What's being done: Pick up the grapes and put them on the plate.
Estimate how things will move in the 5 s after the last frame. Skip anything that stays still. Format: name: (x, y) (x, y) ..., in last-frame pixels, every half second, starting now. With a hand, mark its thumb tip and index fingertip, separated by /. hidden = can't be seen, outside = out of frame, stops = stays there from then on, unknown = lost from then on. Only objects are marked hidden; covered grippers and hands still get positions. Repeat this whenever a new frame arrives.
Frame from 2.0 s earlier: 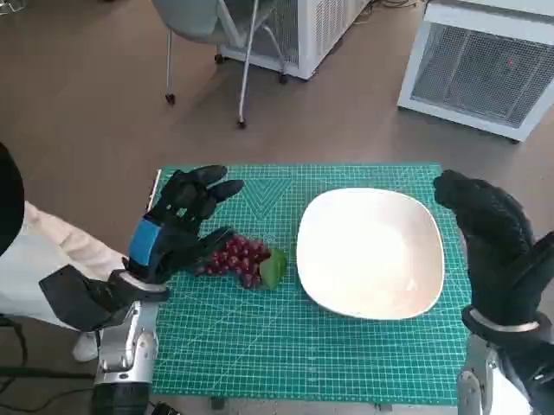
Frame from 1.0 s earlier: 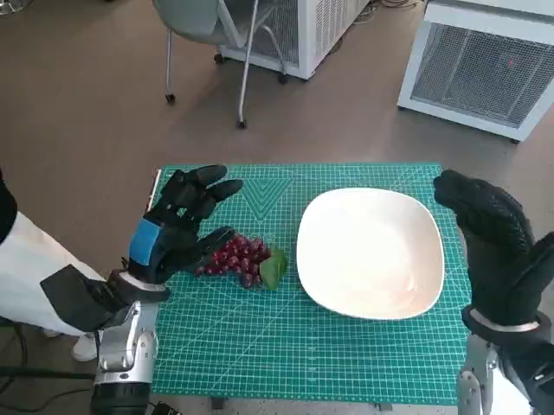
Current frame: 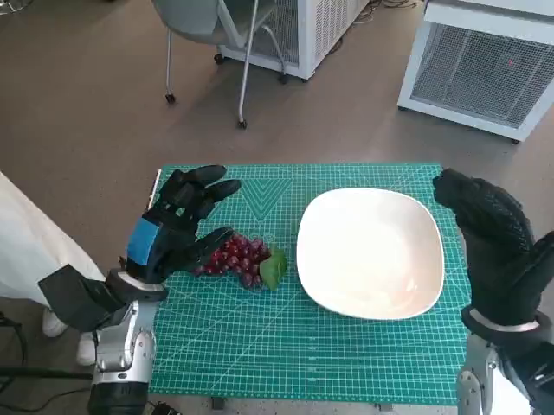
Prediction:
bunch of red grapes: (241, 261) (241, 261) (241, 261) (241, 261) (241, 261) (242, 259) (244, 255) (245, 252) (245, 251) (245, 250) (244, 245)
left robot hand: (230, 231)/(239, 184) (221, 249)/(241, 197) (212, 267)/(244, 211) (208, 278)/(247, 220) (216, 277)/(249, 222) (227, 276)/(254, 223) (237, 273)/(260, 224) (243, 271)/(265, 226) (244, 269)/(266, 228) (244, 266)/(264, 228) (242, 258)/(257, 227)

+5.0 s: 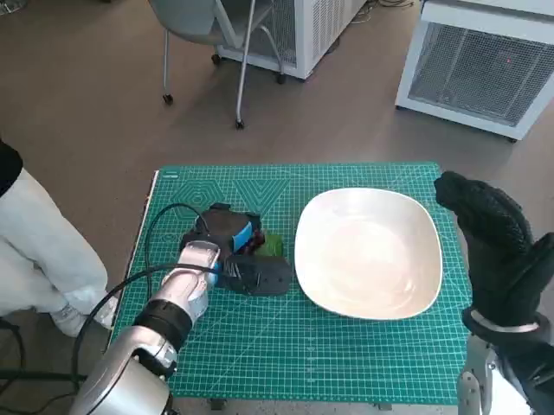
bunch of red grapes: (244, 245) (247, 243) (247, 242) (247, 235) (247, 223) (245, 207) (244, 190) (272, 196) (324, 205) (362, 212) (374, 216)
left robot hand: (242, 258)/(257, 227) (242, 254)/(257, 226) (242, 253)/(257, 226) (241, 246)/(258, 219) (237, 236)/(257, 207) (231, 220)/(256, 188) (225, 204)/(254, 170) (252, 209)/(282, 175) (304, 215)/(338, 181) (342, 219)/(379, 188) (353, 223)/(391, 195)
right robot hand in black glove: (551, 237)/(442, 181) (549, 233)/(441, 178) (548, 233)/(440, 179) (547, 233)/(439, 178) (546, 232)/(439, 178) (545, 231)/(438, 177) (544, 229)/(437, 176) (545, 229)/(438, 175) (550, 237)/(444, 177) (552, 248)/(452, 180) (552, 256)/(459, 181)

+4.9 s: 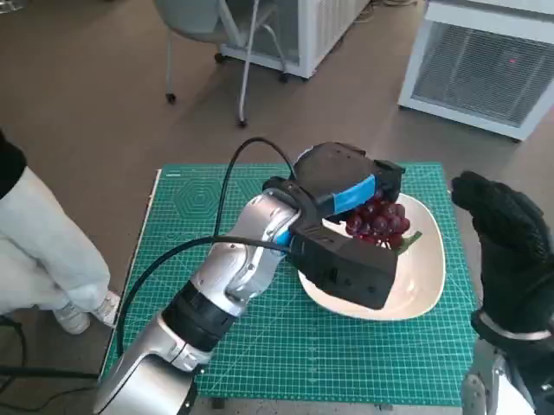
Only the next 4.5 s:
bunch of red grapes: (373, 215) (376, 218) (361, 242) (352, 252) (350, 254) (350, 254) (354, 253) stops
left robot hand: (352, 222)/(390, 195) (356, 227)/(395, 198) (355, 236)/(403, 196) (359, 240)/(411, 187) (346, 224)/(377, 155) (306, 215)/(328, 133) (226, 217)/(257, 125) (206, 228)/(235, 138) (204, 237)/(230, 148) (208, 242)/(235, 151)
right robot hand in black glove: (552, 255)/(458, 181) (552, 259)/(461, 182) (552, 259)/(461, 182) (552, 259)/(460, 182) (552, 257)/(458, 182) (552, 251)/(453, 181) (552, 239)/(443, 179) stops

